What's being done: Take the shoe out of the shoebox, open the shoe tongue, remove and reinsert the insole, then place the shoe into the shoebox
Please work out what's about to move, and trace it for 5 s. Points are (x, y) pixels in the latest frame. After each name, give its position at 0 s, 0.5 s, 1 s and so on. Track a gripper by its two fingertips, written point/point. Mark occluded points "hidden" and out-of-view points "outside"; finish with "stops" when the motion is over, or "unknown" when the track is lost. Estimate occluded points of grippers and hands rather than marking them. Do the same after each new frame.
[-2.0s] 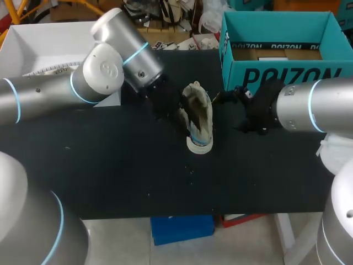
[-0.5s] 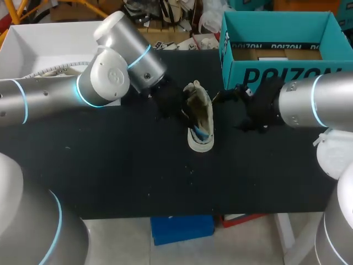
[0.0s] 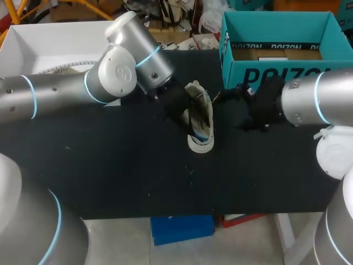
robot's left gripper: (208, 129)/(197, 136) (195, 125)/(188, 129) (194, 132)/(193, 132) (197, 138)/(197, 138) (202, 137)/(202, 137) (193, 120)/(193, 120) (174, 99)/(174, 99) (172, 89)/(172, 89) (185, 89)/(185, 89) (191, 99)/(191, 99) (187, 98)/(187, 98)

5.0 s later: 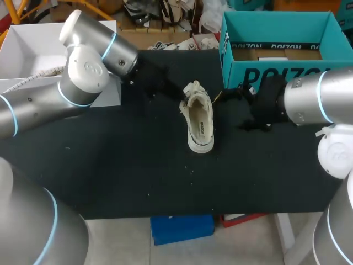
robot's left gripper: (187, 98)/(187, 98) (187, 88)/(187, 88) (200, 102)/(200, 102) (194, 108)/(194, 108) (188, 98)/(172, 112) (180, 94)/(158, 112) (180, 94)/(158, 112) (180, 94)/(158, 112) (180, 94)/(157, 110) (189, 99)/(165, 109) (189, 110)/(175, 115)

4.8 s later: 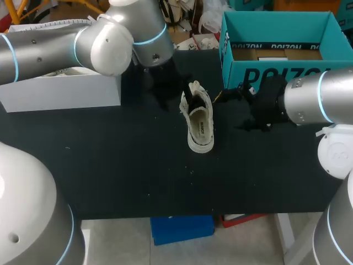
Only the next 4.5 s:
cream canvas shoe: (197, 116) (197, 116) (198, 115) (195, 103) (171, 72) (117, 43) (75, 43) (58, 43) (55, 45) (58, 52)
beige insole with blue underside: (199, 116) (199, 116) (199, 115) (196, 104) (172, 73) (121, 44) hidden hidden hidden hidden
robot's left gripper: (189, 104)/(172, 111) (191, 114)/(176, 118) (191, 117)/(186, 118) (188, 105)/(187, 105) (161, 67)/(160, 67) (106, 45)/(106, 46) (57, 51)/(57, 52) (50, 49)/(50, 50) (53, 54)/(53, 55) (58, 60)/(57, 61)

